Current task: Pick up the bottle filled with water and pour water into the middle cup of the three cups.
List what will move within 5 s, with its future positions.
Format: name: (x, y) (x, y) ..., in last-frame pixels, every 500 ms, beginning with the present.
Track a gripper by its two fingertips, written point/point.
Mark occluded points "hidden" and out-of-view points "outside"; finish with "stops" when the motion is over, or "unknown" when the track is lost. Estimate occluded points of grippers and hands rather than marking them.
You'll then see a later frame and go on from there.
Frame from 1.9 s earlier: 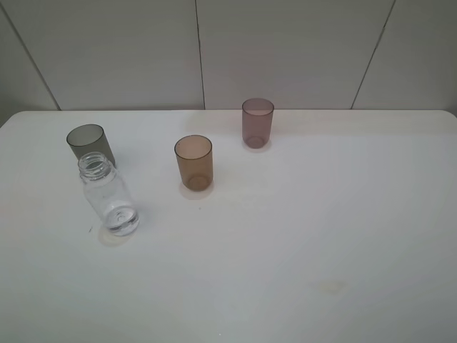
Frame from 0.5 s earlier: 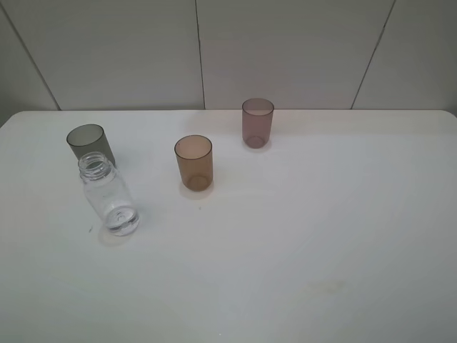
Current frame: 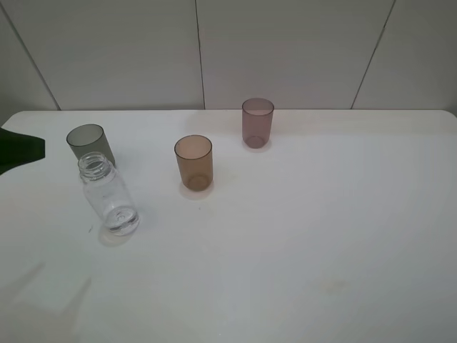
black robot gripper: (44, 148)/(0, 137) (80, 194)/(28, 184) (92, 211)/(43, 202) (112, 216)/(67, 201) (113, 200)/(67, 188) (112, 189)/(65, 178) (116, 186)/(69, 176) (126, 193)/(80, 183) (130, 193)/(84, 183) (138, 194)/(93, 183) (141, 188)/(96, 177)

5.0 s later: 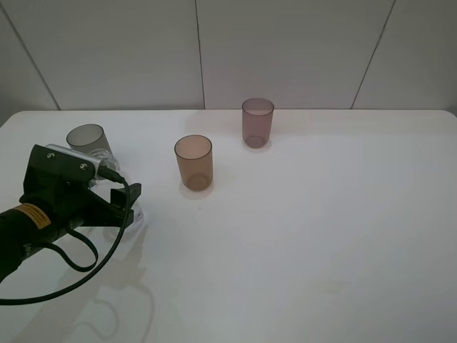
clear plastic bottle: (115, 191) (115, 191) (115, 191) (115, 191) (114, 191) (111, 188) (106, 167) (138, 153) (135, 137) (107, 117) (117, 122)
black robot gripper: (141, 188)/(96, 177) (140, 187)/(95, 177) (140, 188)/(96, 178) (138, 192)/(102, 184) (137, 191)/(103, 184) (134, 187)/(101, 180) (131, 168)/(96, 162) (157, 155)/(127, 140) (152, 143)/(127, 120) (122, 132)/(105, 102) (131, 142)/(123, 108)

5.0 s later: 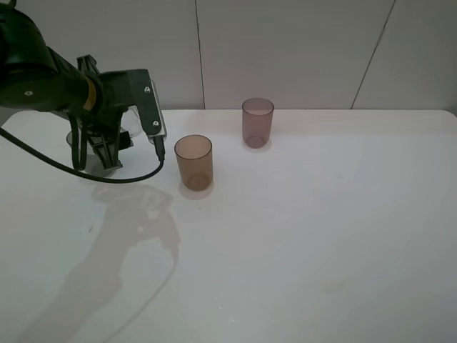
clear plastic bottle: (116, 121) (121, 126) (131, 124) (136, 122) (142, 120) (146, 117) (149, 112) (149, 108) (149, 104) stops
black robot gripper: (131, 141)/(123, 107) (131, 150)/(126, 112) (142, 146)/(141, 107) (145, 144)/(146, 105) (149, 142)/(152, 103) (151, 140)/(157, 100) (150, 137)/(160, 98) (146, 133)/(161, 95) (143, 130)/(162, 93) stops

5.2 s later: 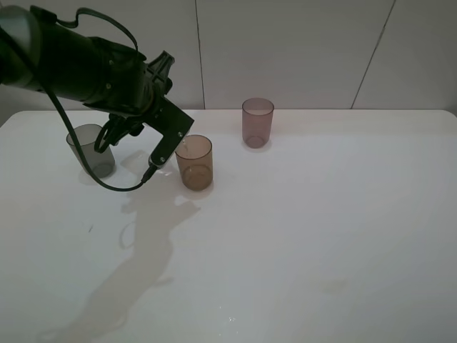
clear plastic bottle: (149, 101) (150, 99) (154, 97) (158, 95) (162, 92) (170, 87) (171, 88) (165, 94) (155, 107) (146, 120) (144, 132)
black robot gripper: (140, 129)/(163, 91) (141, 126)/(164, 90) (144, 123)/(168, 88) (147, 120)/(173, 86) (150, 116)/(178, 83) (157, 109)/(188, 80) (158, 110)/(189, 80) (157, 117)/(180, 82) (159, 121)/(160, 96) (160, 126)/(140, 110) (164, 133)/(131, 122)

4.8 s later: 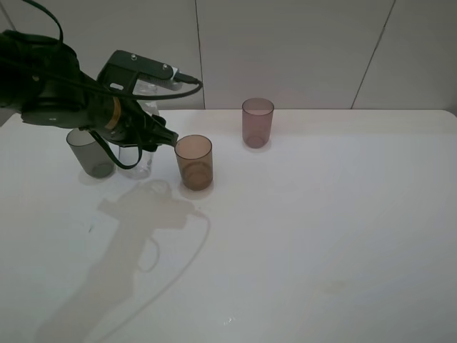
clear plastic bottle: (139, 129) (149, 139) (143, 150) (142, 158) (141, 163) (138, 165) stops
black robot gripper: (161, 129)/(127, 119) (167, 141)/(136, 128) (161, 154)/(130, 142) (160, 162)/(130, 151) (166, 167)/(130, 151) (163, 148)/(121, 129) (152, 113)/(109, 94) (61, 101)/(4, 87) outside outside outside

